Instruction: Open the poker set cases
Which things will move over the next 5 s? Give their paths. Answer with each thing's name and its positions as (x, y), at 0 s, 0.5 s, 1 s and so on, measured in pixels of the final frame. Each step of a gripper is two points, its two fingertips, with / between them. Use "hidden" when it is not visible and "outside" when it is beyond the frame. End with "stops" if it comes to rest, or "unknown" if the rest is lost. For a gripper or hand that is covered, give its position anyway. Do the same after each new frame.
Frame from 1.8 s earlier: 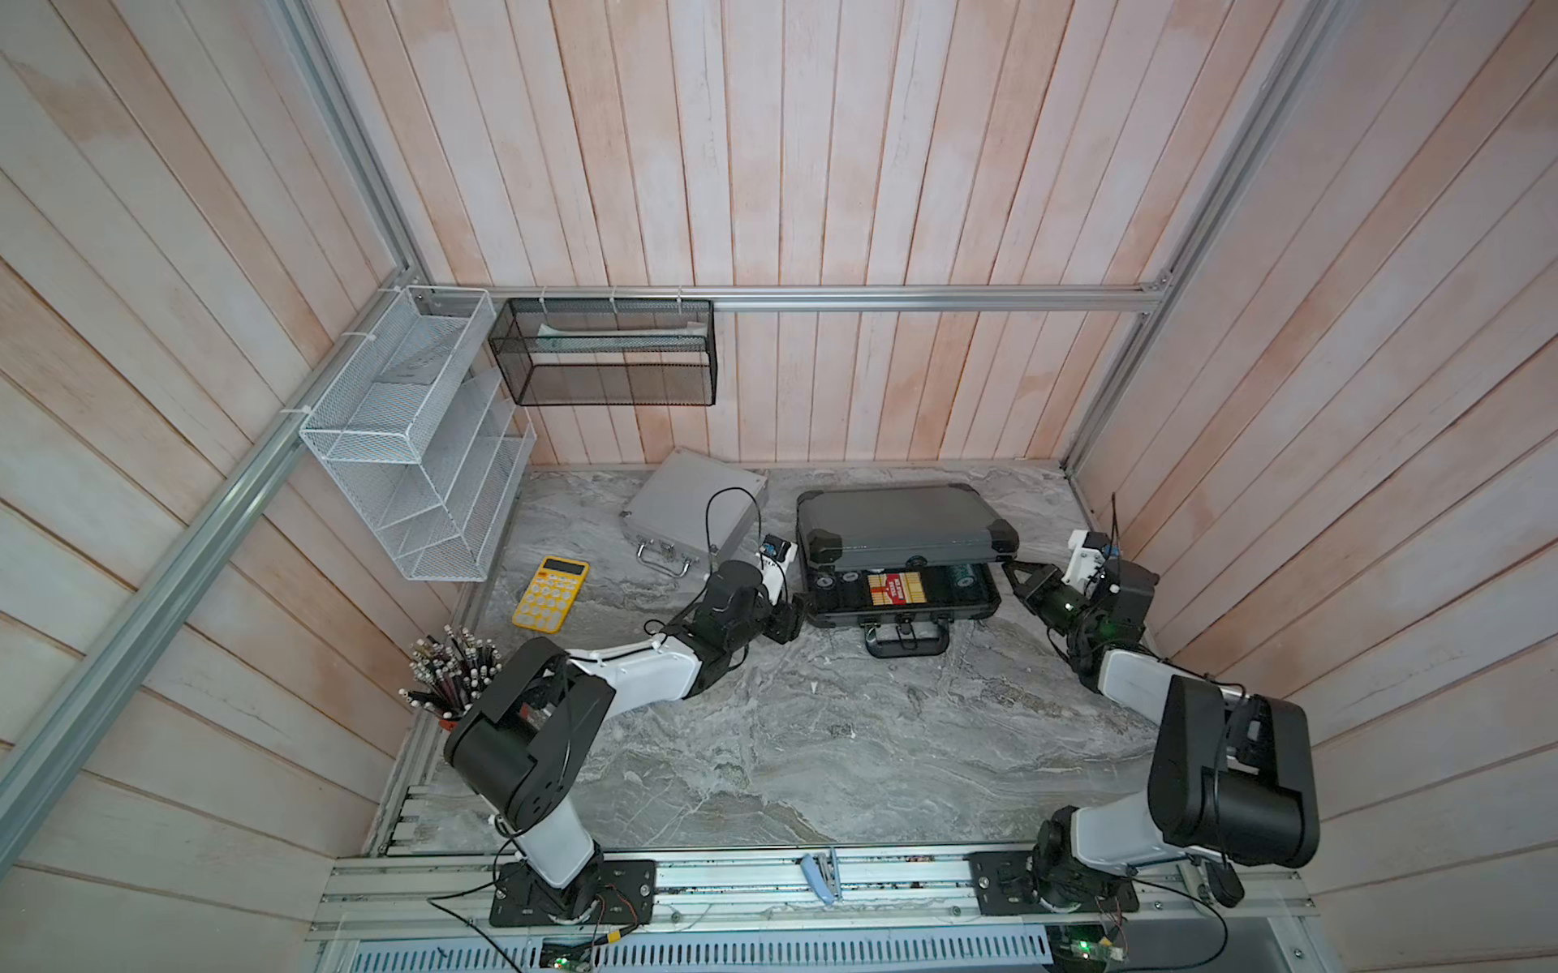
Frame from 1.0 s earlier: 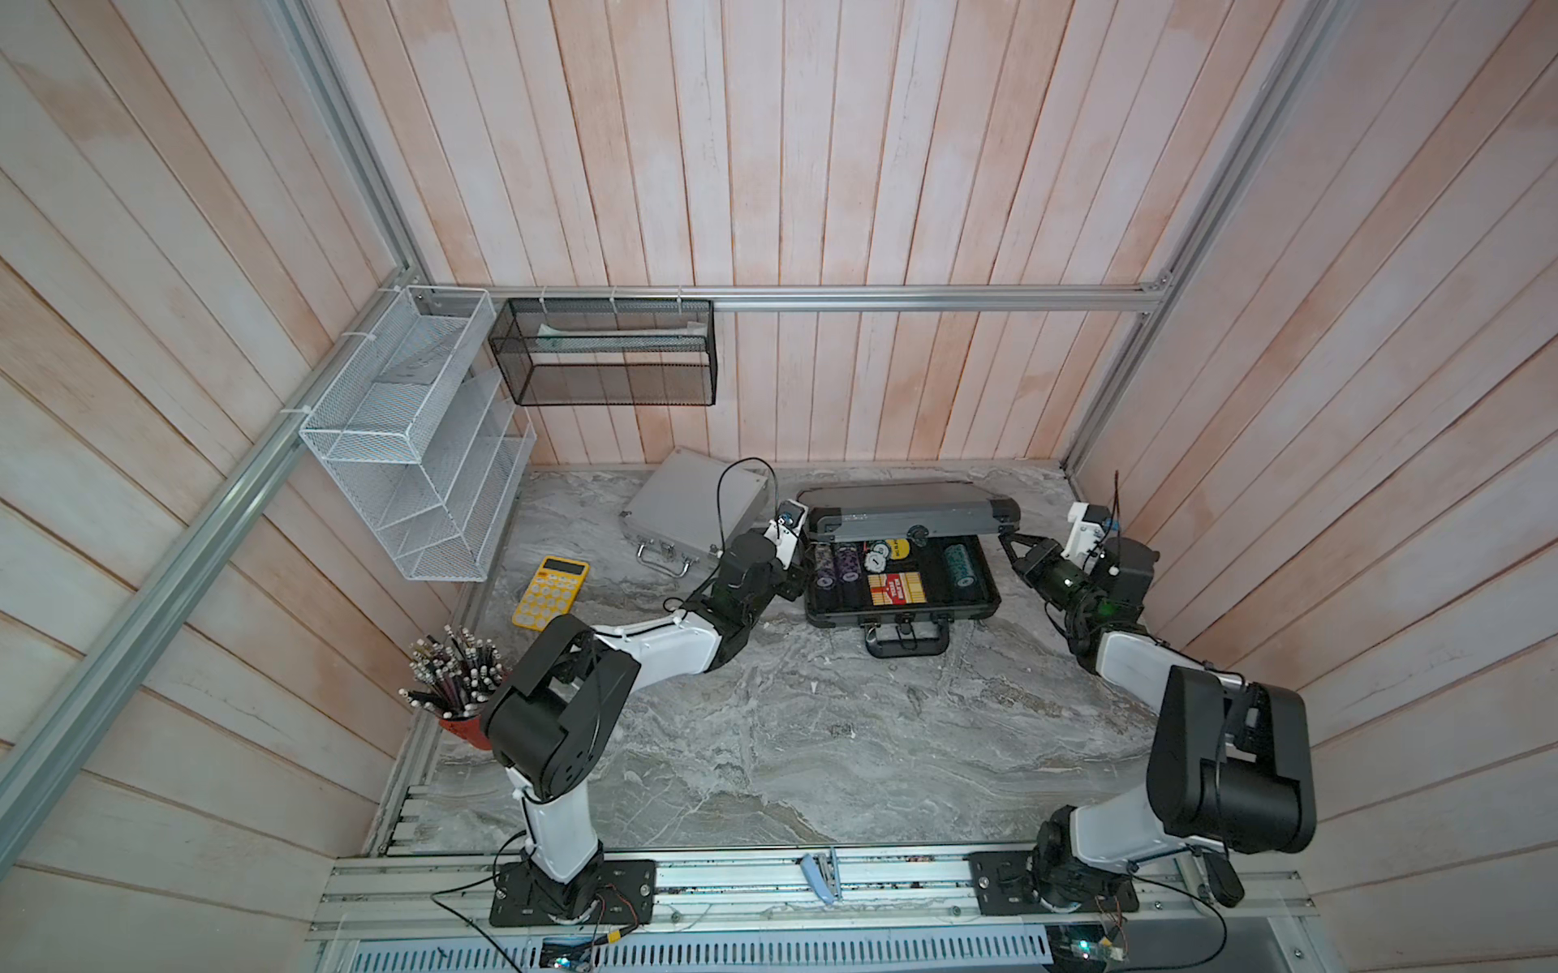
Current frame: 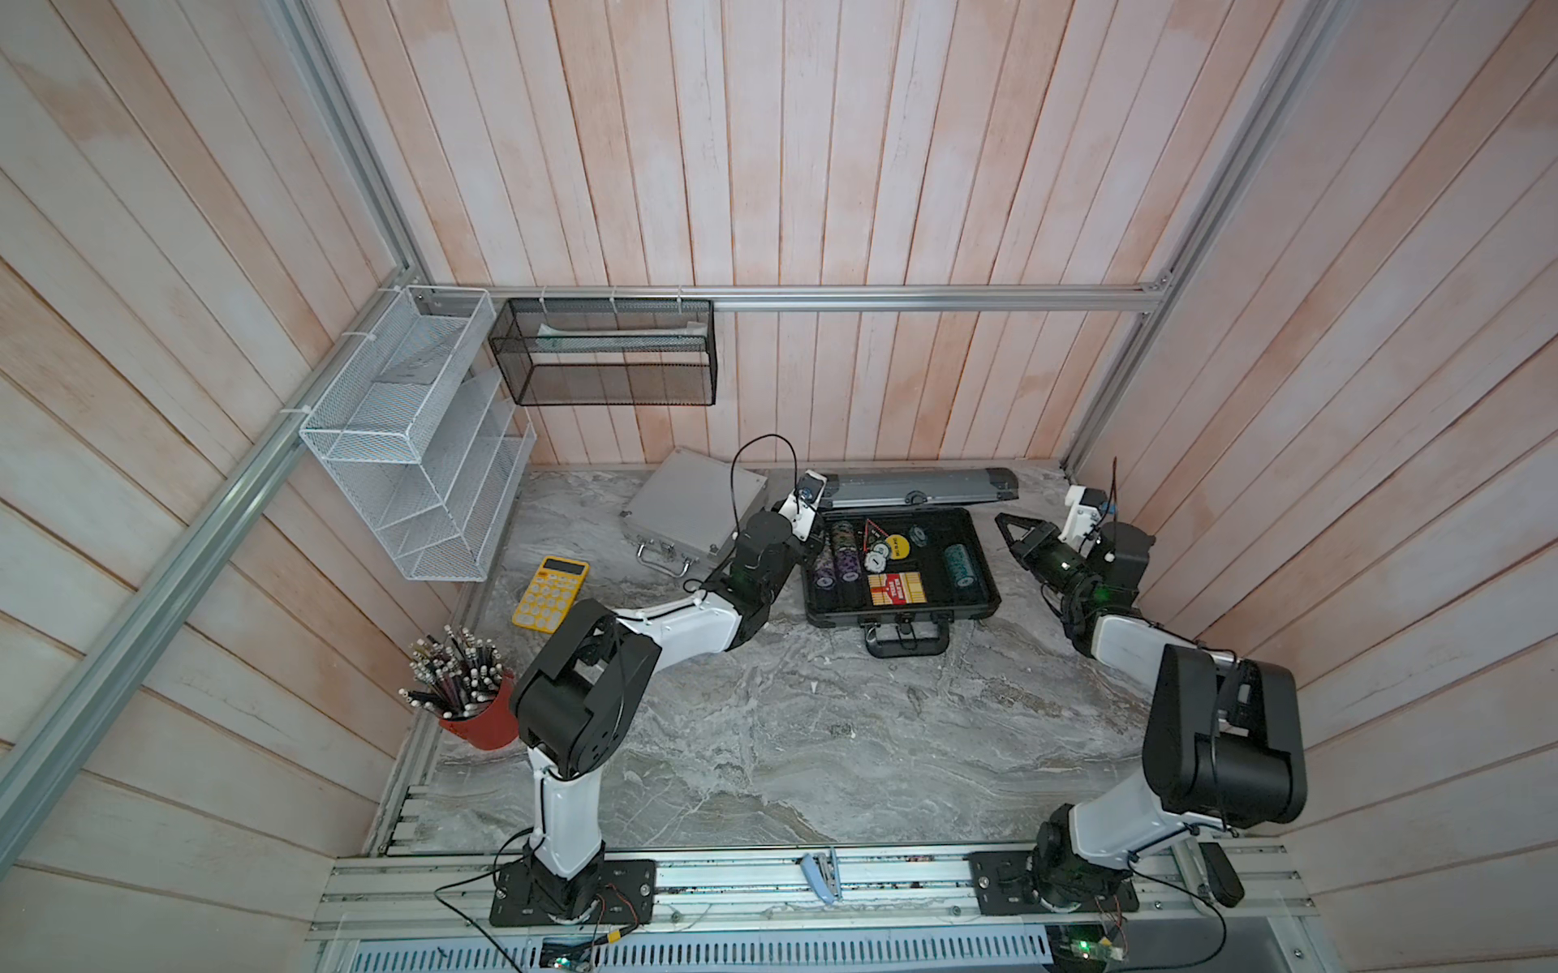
black poker set case: (906, 555) (903, 540) (898, 523) stops
robot's left gripper: (799, 496)/(816, 504) (804, 478)/(809, 480) (800, 442)/(805, 443) (797, 425)/(802, 425) (796, 422)/(800, 422) (795, 426)/(799, 425) (794, 474)/(810, 473) (797, 503)/(823, 501) (771, 511)/(804, 511) (786, 567)/(820, 567) (803, 587)/(816, 587)
robot's right gripper: (999, 517)/(1000, 519) (1003, 522)/(1007, 526) (999, 576)/(1003, 580) (997, 589)/(1001, 593) (996, 596)/(1001, 600) (995, 596)/(1000, 600) (993, 600)/(998, 604) (994, 591)/(1000, 596) (992, 557)/(1005, 564) (982, 582)/(993, 585) (984, 584)/(991, 586)

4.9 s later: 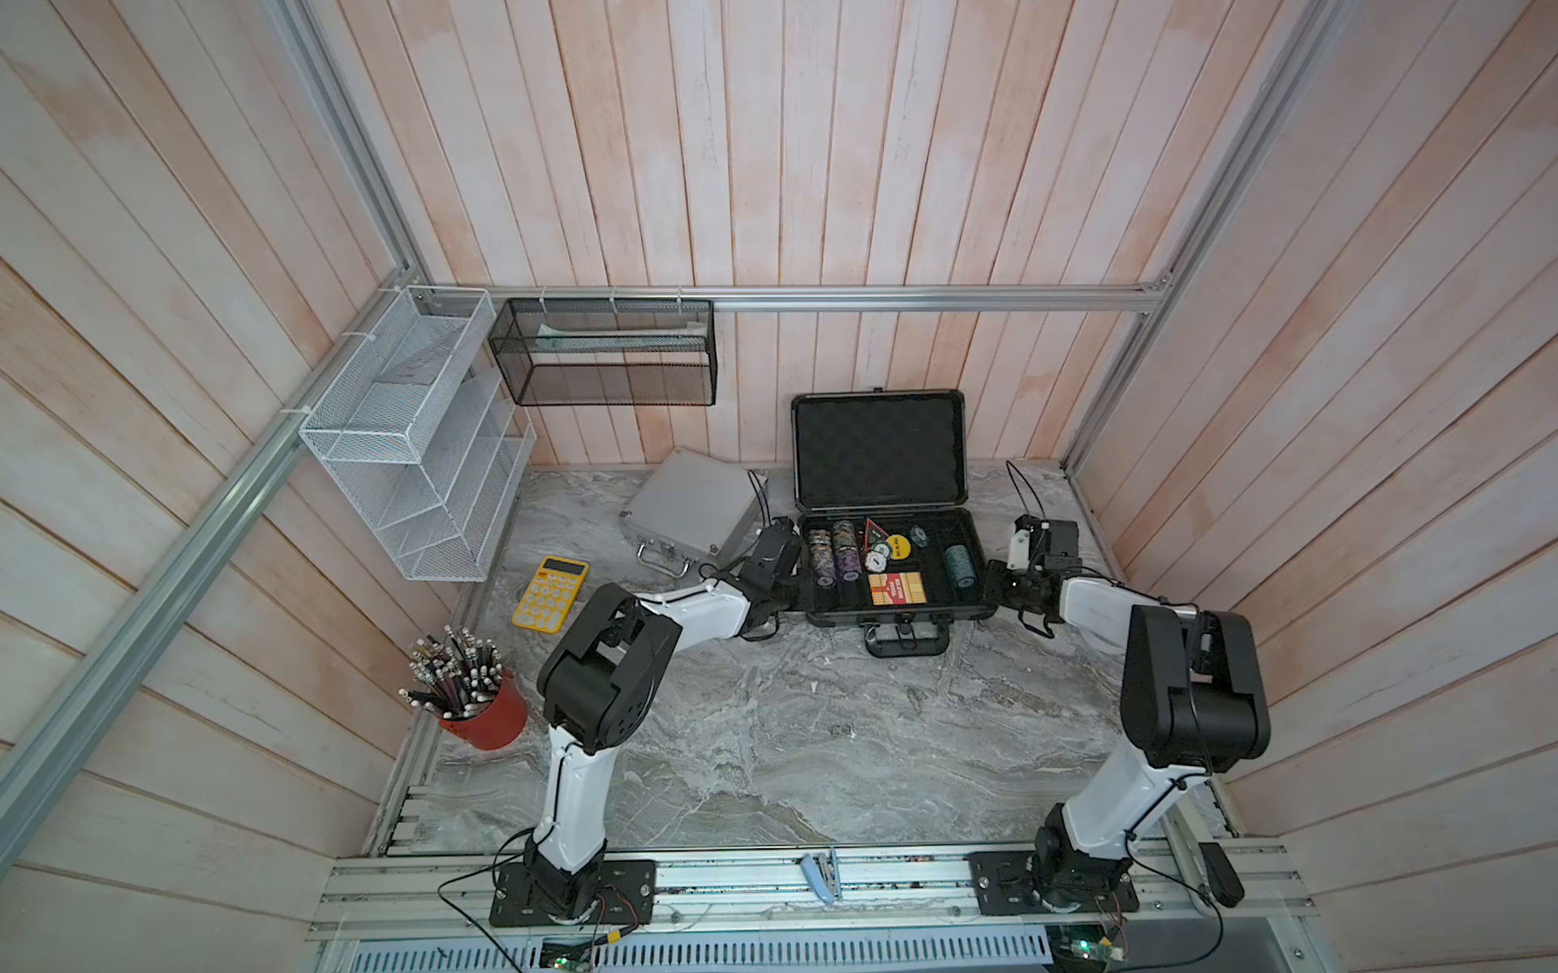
black poker set case: (889, 513) (905, 511) (937, 509) (957, 506) stops
robot's left gripper: (797, 586)/(814, 586) (814, 582)/(821, 581) (857, 578)/(864, 578) (872, 572)/(879, 572) (870, 589)/(899, 591) (815, 511)/(854, 513) (651, 483)/(692, 478) (612, 487)/(651, 486) (631, 475)/(666, 475) (642, 494)/(671, 493) (654, 528)/(677, 526)
robot's right gripper: (984, 584)/(991, 586) (993, 582)/(999, 584) (1037, 577)/(1042, 578) (1052, 576)/(1057, 577) (1051, 575)/(1057, 577) (1050, 536)/(1073, 543) (928, 519)/(951, 524) (787, 517)/(809, 522) (734, 522)/(755, 529) (726, 523)/(747, 531) (742, 528)/(762, 533)

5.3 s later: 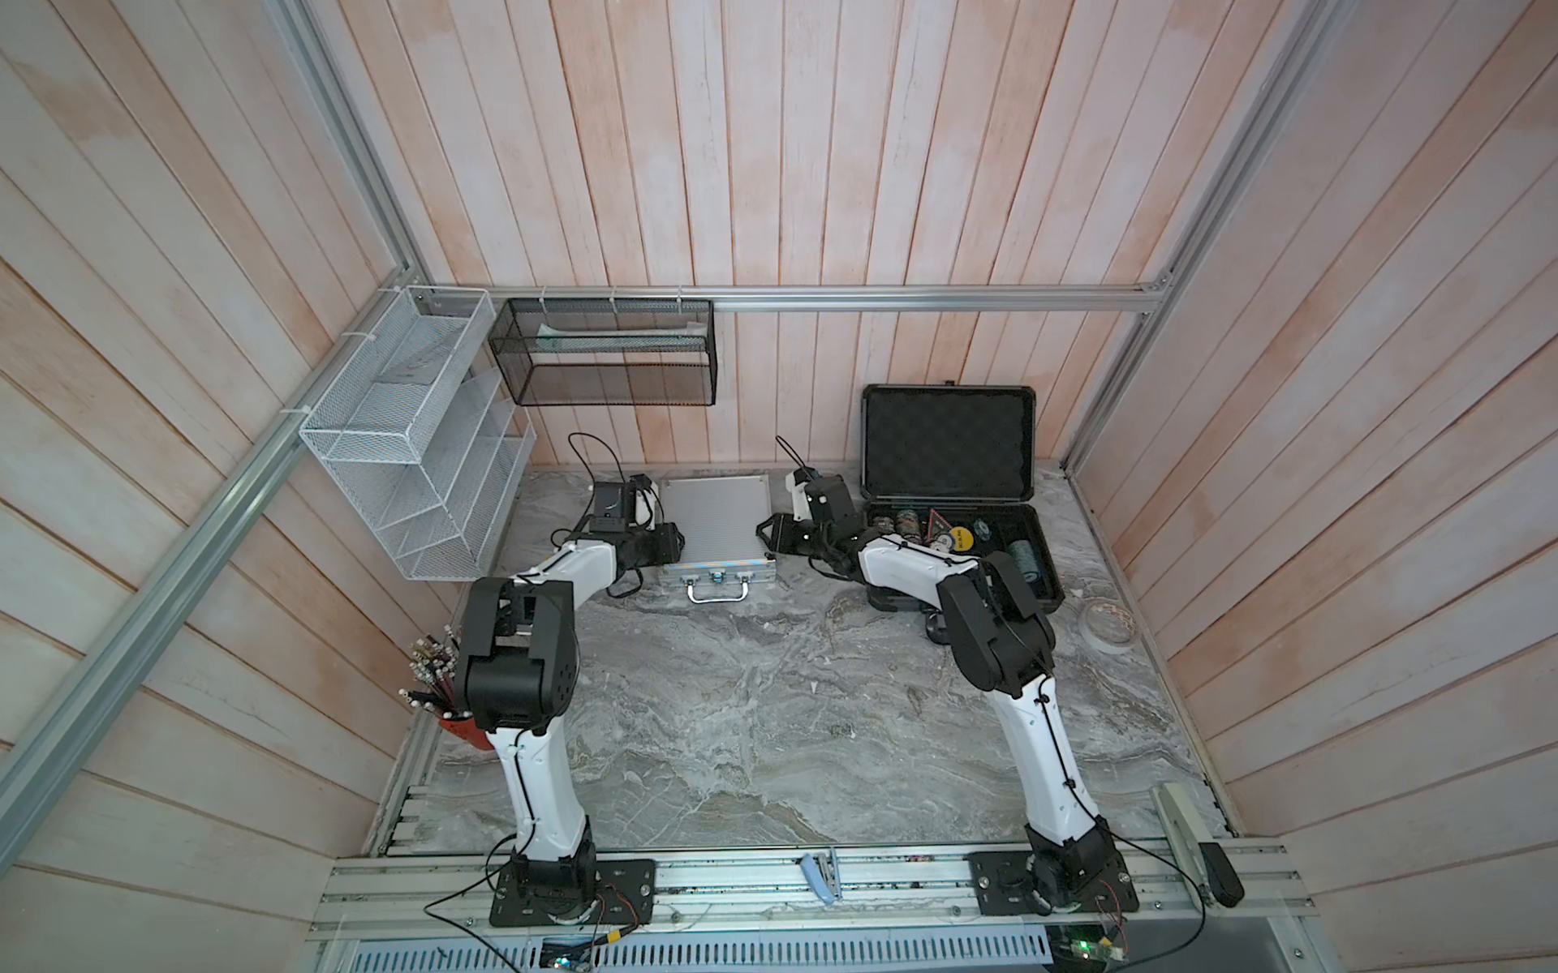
silver poker set case: (718, 533) (724, 540) (735, 548) (747, 555) stops
robot's left gripper: (661, 545)/(685, 542) (665, 557)/(688, 554) (682, 561)/(706, 559) (688, 566)/(722, 563) (671, 537)/(711, 534) (651, 562)/(693, 563) (654, 597)/(690, 595) (656, 590)/(692, 589) (659, 593)/(695, 592) (666, 583)/(701, 584) (692, 598)/(727, 609)
robot's right gripper: (755, 531)/(769, 532) (767, 553)/(776, 552) (784, 575)/(794, 575) (791, 577)/(809, 579) (818, 580)/(838, 580) (796, 620)/(817, 620) (771, 613)/(792, 615) (760, 611)/(779, 615) stops

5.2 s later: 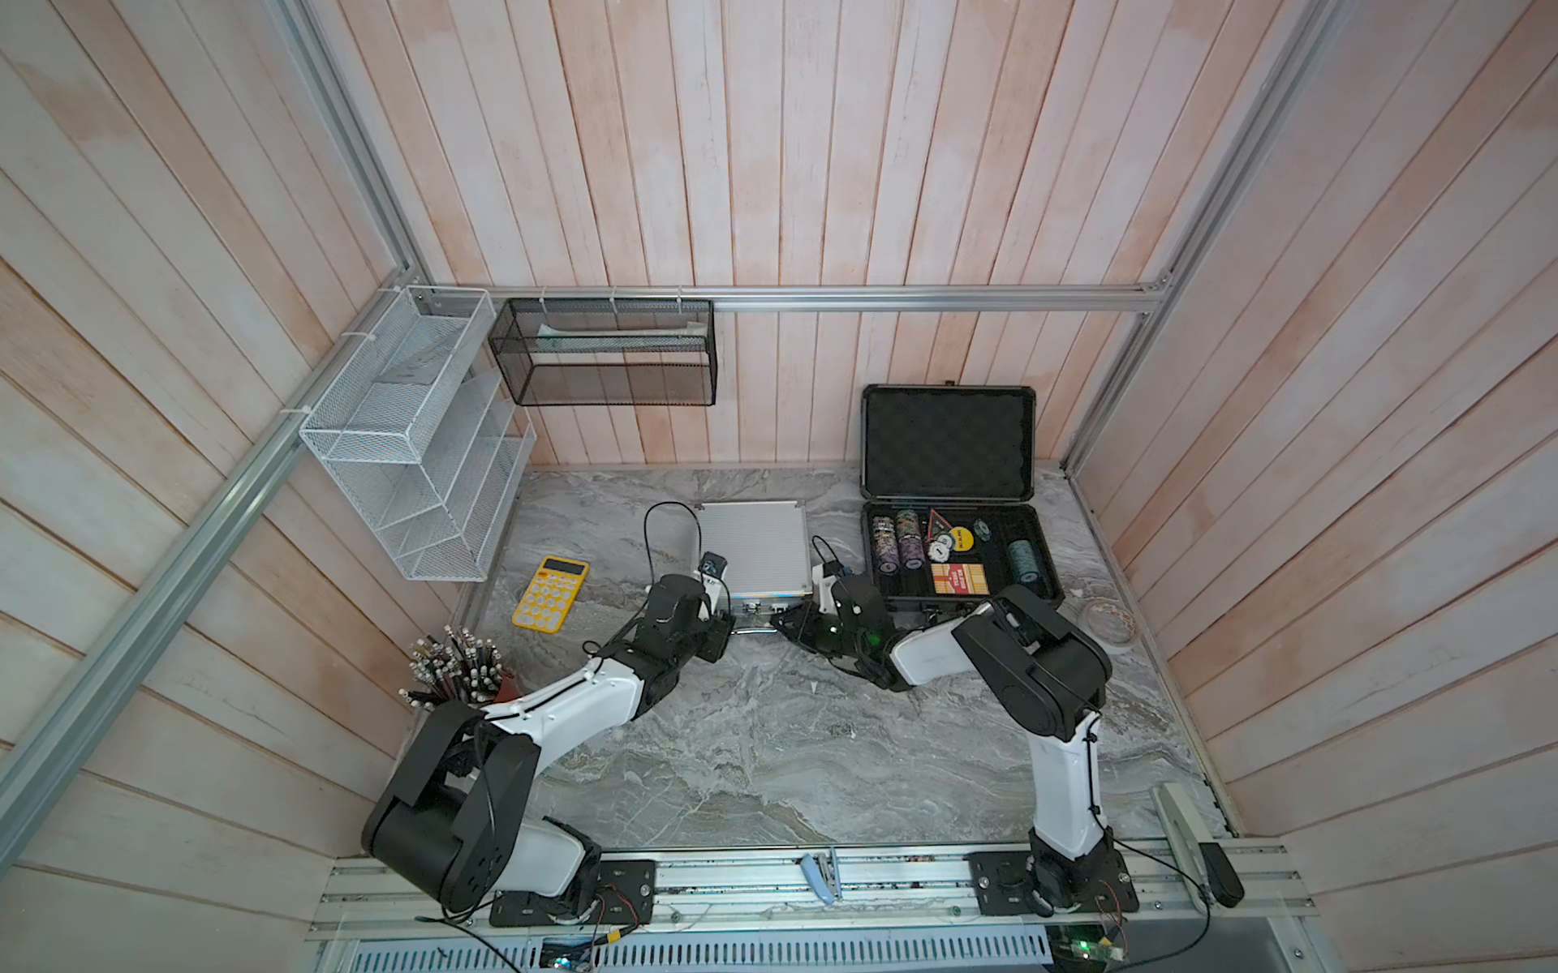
robot's left gripper: (696, 601)/(729, 615) (736, 605)/(760, 640) (753, 625)/(764, 662) (757, 627)/(762, 655) (762, 640)/(763, 646) (762, 640)/(763, 646) (776, 618)/(778, 624) (788, 604)/(790, 609) (791, 589)/(793, 594) (792, 580)/(795, 585) (793, 576)/(795, 581)
robot's right gripper: (771, 619)/(775, 621) (785, 625)/(789, 628) (791, 622)/(795, 624) (791, 623)/(795, 625) (795, 626)/(799, 628) (800, 611)/(809, 617) (836, 607)/(846, 613) (842, 608)/(852, 614) (815, 620)/(824, 626) (804, 596)/(811, 604) (796, 583)/(803, 592)

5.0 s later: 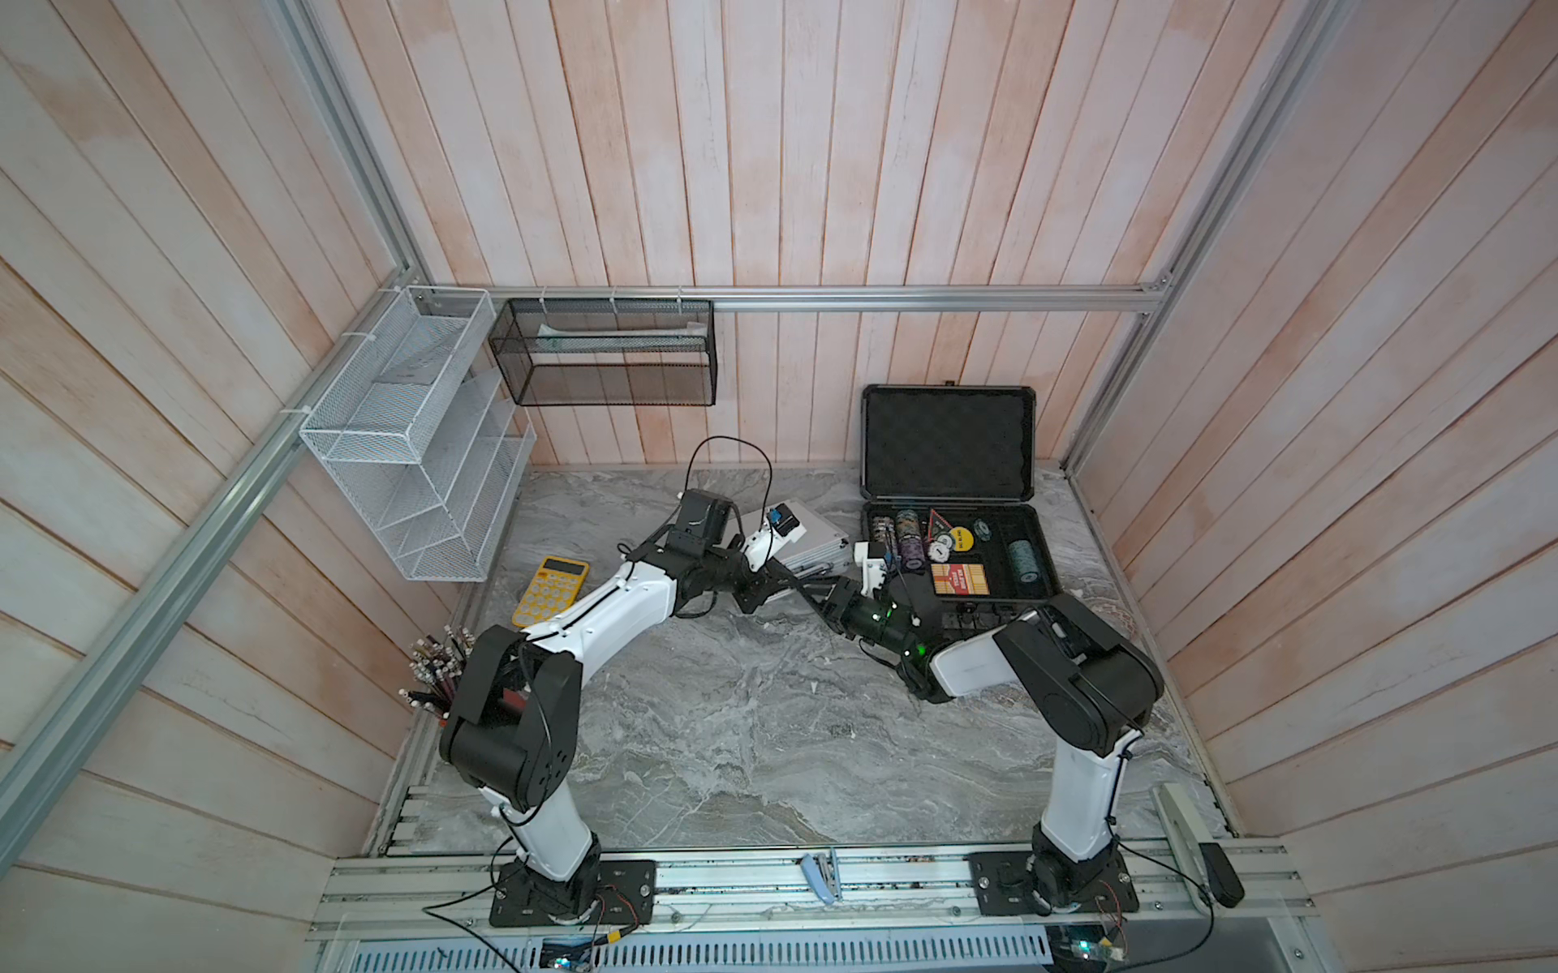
robot's left gripper: (793, 576)/(795, 581) (792, 573)/(795, 578) (792, 573)/(795, 578) (792, 574)/(795, 578) (791, 575)/(794, 579) (791, 574)/(794, 579) (792, 576)/(795, 580) (791, 579)/(794, 583) (791, 580)/(794, 584) (788, 598)/(790, 602) (786, 618)/(788, 623)
robot's right gripper: (796, 583)/(803, 592) (795, 583)/(799, 589) (795, 583)/(799, 589) (798, 585)/(801, 590) (798, 580)/(802, 587) (799, 582)/(800, 586) (801, 585)/(802, 588) (801, 589)/(802, 593) (803, 588)/(803, 592) (809, 595)/(810, 598) (845, 610)/(847, 614)

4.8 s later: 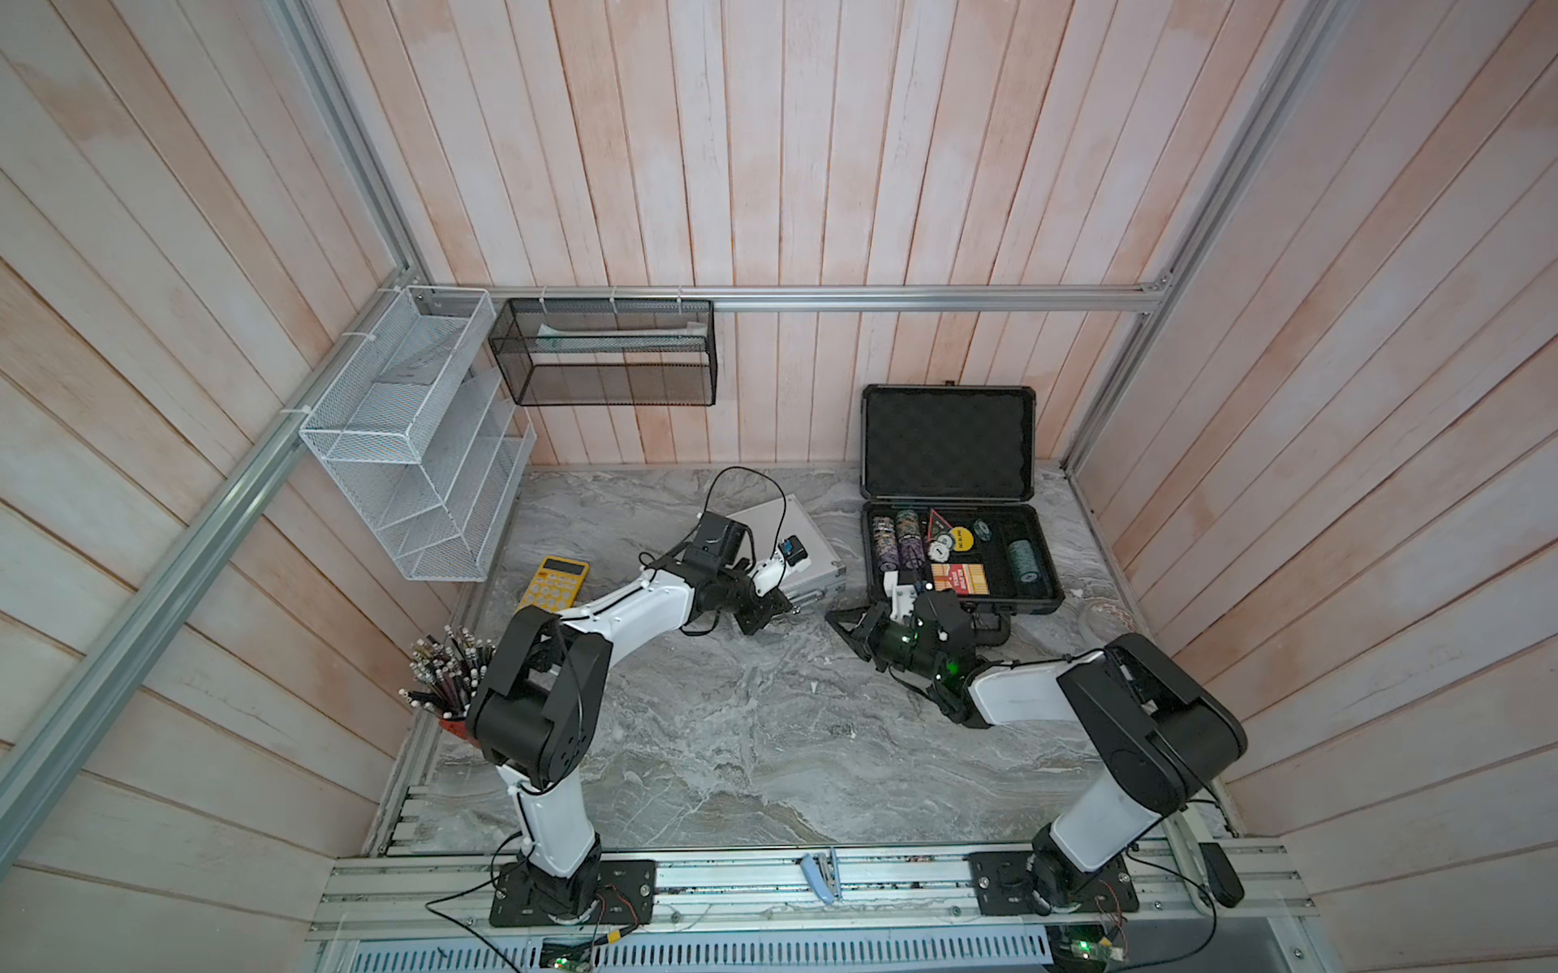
robot's left gripper: (786, 603)/(789, 607) (789, 621)/(792, 626) (793, 633)/(795, 638) (786, 647)/(791, 661) (757, 563)/(792, 588) (680, 575)/(717, 566) (687, 587)/(719, 574) (706, 565)/(733, 556) (710, 553)/(736, 546) (703, 553)/(729, 548) (707, 586)/(731, 581)
robot's right gripper: (828, 615)/(830, 619) (868, 605)/(871, 609) (894, 611)/(898, 615) (904, 614)/(908, 617) (871, 553)/(889, 554) (824, 559)/(841, 555) (818, 565)/(836, 562) (815, 576)/(831, 575) (813, 585)/(831, 584) (814, 583)/(835, 578) (778, 634)/(802, 624)

